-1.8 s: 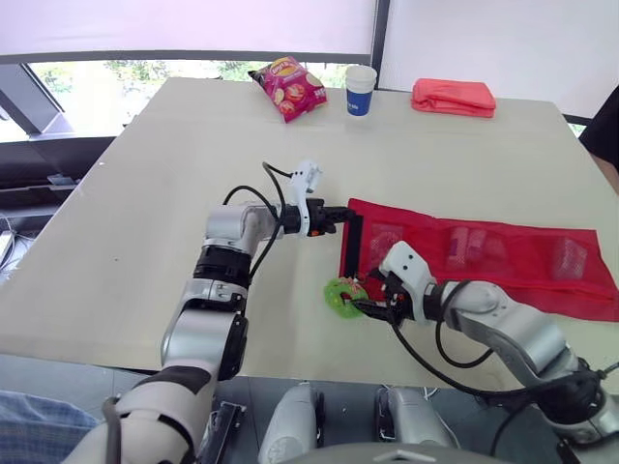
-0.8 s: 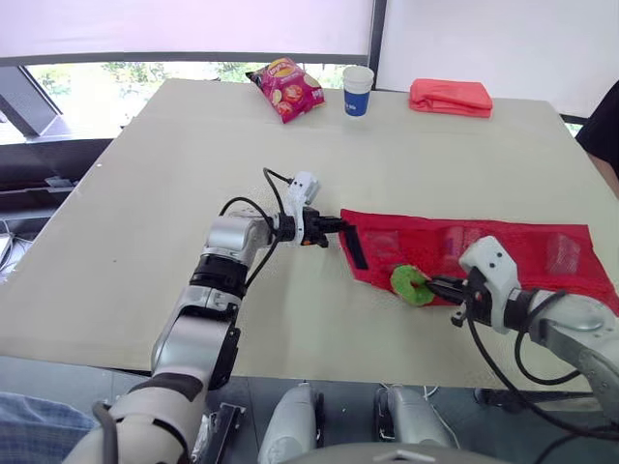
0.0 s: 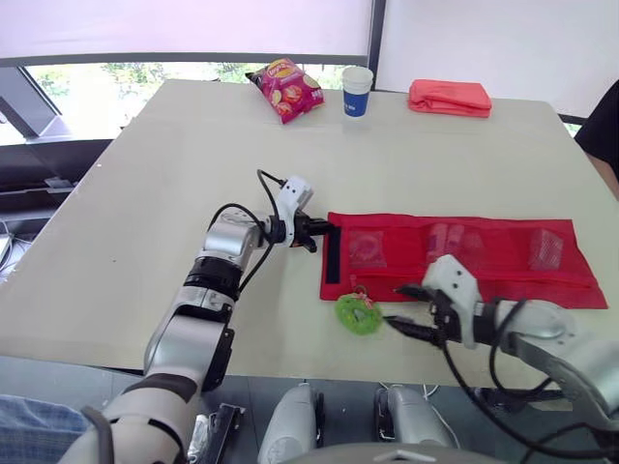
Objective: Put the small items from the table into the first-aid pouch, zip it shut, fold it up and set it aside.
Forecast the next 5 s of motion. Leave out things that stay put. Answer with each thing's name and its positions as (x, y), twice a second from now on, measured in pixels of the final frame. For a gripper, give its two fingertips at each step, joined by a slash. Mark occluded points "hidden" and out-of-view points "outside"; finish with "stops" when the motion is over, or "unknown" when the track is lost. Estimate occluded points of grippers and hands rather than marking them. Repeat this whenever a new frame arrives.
red first-aid pouch: (458, 260) (460, 261) (463, 260) (474, 253) (463, 252) (460, 253) (453, 253) (437, 251) (421, 247) (406, 240) (401, 238)
green ring zipper pull: (359, 313) (364, 309) (383, 299) (440, 287) (506, 288) (582, 291) (610, 295) (602, 299) (590, 298) (572, 290) (569, 288)
left gripper: (336, 225)/(336, 229) (337, 225)/(337, 229) (338, 226)/(338, 230) (343, 227)/(343, 231) (341, 227)/(341, 230) (339, 226)/(339, 230) (331, 224)/(331, 228) (317, 220)/(317, 224) (304, 213)/(305, 217) (289, 202)/(292, 207) (270, 183)/(292, 204)
right gripper: (382, 318)/(394, 289) (367, 320)/(379, 295) (392, 301)/(397, 294) (450, 284)/(455, 278) (518, 285)/(523, 279) outside outside outside (592, 297)/(603, 290) (547, 292)/(576, 278) (529, 283)/(567, 271)

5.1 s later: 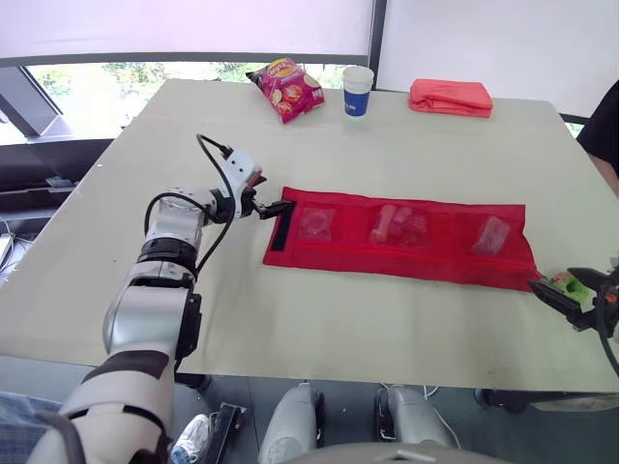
red first-aid pouch: (401, 238) (401, 238) (401, 238) (398, 236) (391, 235) (384, 235) (378, 233) (367, 232) stops
green ring zipper pull: (570, 288) (567, 287) (562, 287) (555, 278) (551, 262) (545, 261) (516, 257) (444, 248) (386, 257) (361, 275) (358, 273)
left gripper: (266, 179)/(293, 204) (305, 187)/(315, 231) (334, 192)/(333, 249) (346, 194)/(343, 253) (351, 194)/(348, 254) (351, 191)/(349, 252) (350, 188)/(347, 248) (345, 186)/(342, 245) (338, 187)/(337, 245) (330, 191)/(331, 247) (326, 190)/(328, 246)
right gripper: (528, 281)/(567, 270) (511, 284)/(551, 284) (501, 280)/(545, 284) (504, 265)/(551, 265) (505, 260)/(543, 262) (508, 270)/(526, 270) (488, 269)/(495, 266) (425, 260)/(431, 256) (386, 271)/(398, 253) (412, 274)/(434, 240) (435, 238)/(448, 229)

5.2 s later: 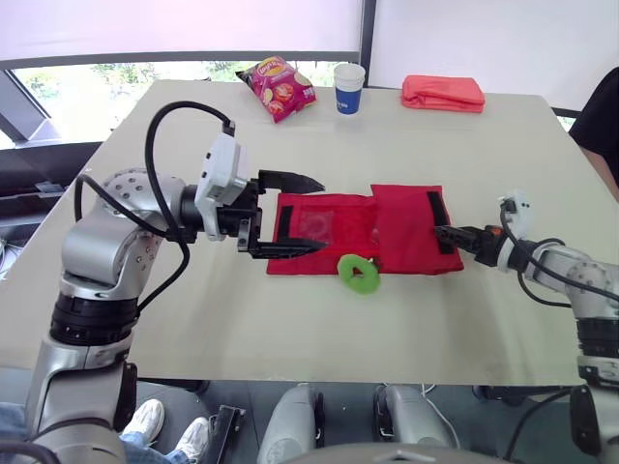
red first-aid pouch: (365, 232) (368, 234) (446, 253) (422, 248) (412, 246) (411, 246) (414, 248) (417, 250) (418, 249) (391, 241) (371, 225)
green ring zipper pull: (359, 274) (363, 276) (430, 291) (418, 291) (414, 296) (415, 297) (417, 298) (420, 299) (420, 299) (407, 298) (396, 294)
left gripper: (325, 188)/(327, 245) (325, 188)/(328, 245) (334, 191)/(335, 248) (334, 192)/(334, 249) (317, 197)/(321, 249) (301, 229)/(323, 259) (314, 245)/(332, 261) (334, 254)/(341, 262) (335, 259)/(337, 263) (303, 242)/(304, 246) (292, 198)/(293, 201)
right gripper: (433, 229)/(437, 233) (440, 240)/(443, 245) (519, 263)/(522, 268) (469, 252)/(479, 256) (480, 250)/(508, 241) (498, 270)/(526, 236) (502, 270)/(529, 228) (502, 263)/(530, 218) (501, 260)/(530, 215) (494, 262)/(521, 218) (460, 255)/(471, 234)

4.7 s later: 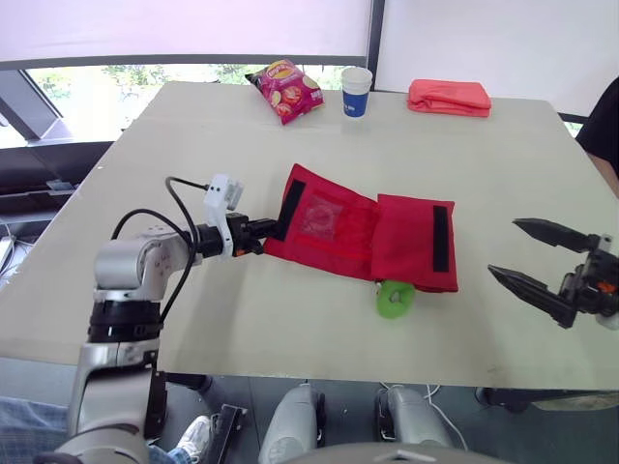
red first-aid pouch: (365, 233) (375, 220) (383, 222) (385, 220) (406, 222) (406, 224) (411, 228) (416, 232) (420, 235) stops
left gripper: (278, 224)/(279, 228) (302, 180)/(303, 184) (318, 180)/(319, 184) (337, 195)/(337, 199) (399, 202)/(399, 206) (425, 218)/(425, 222) (429, 230)/(436, 239) (434, 241)/(447, 256) (437, 251)/(455, 270) (435, 253)/(449, 275) (408, 239)/(419, 269)
right gripper: (487, 266)/(513, 221) (442, 247)/(444, 243) (424, 261)/(427, 257) (410, 258)/(413, 254) (407, 258)/(410, 254) (410, 259)/(413, 255) (438, 252)/(441, 248) (465, 245)/(468, 241) (486, 239)/(489, 234) (465, 238)/(468, 235) (437, 247)/(440, 243)

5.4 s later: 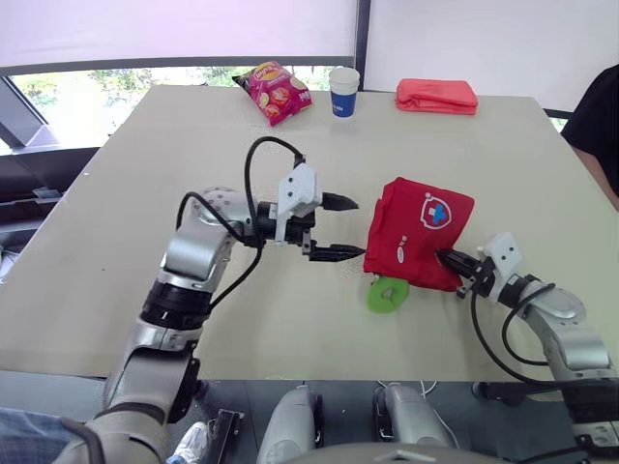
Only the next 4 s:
red first-aid pouch: (417, 234) (412, 233) (413, 234) (410, 234) (407, 235) (405, 233) (460, 214) (540, 190) (537, 188)
green ring zipper pull: (388, 293) (387, 292) (391, 292) (390, 292) (389, 293) (388, 293) (416, 248) (458, 183) (458, 183)
left gripper: (359, 206)/(367, 251) (333, 193)/(342, 240) (335, 188)/(344, 237) (331, 184)/(342, 233) (327, 180)/(339, 229) (324, 176)/(336, 226) (325, 165)/(338, 217) (326, 150)/(342, 201) (325, 145)/(342, 196)
right gripper: (435, 254)/(438, 250) (443, 240)/(446, 236) (436, 203)/(439, 199) (434, 217)/(437, 216) (432, 231)/(435, 234) (430, 241)/(433, 246) (474, 222)/(480, 223) (543, 204)/(572, 198) (543, 207)/(597, 201)

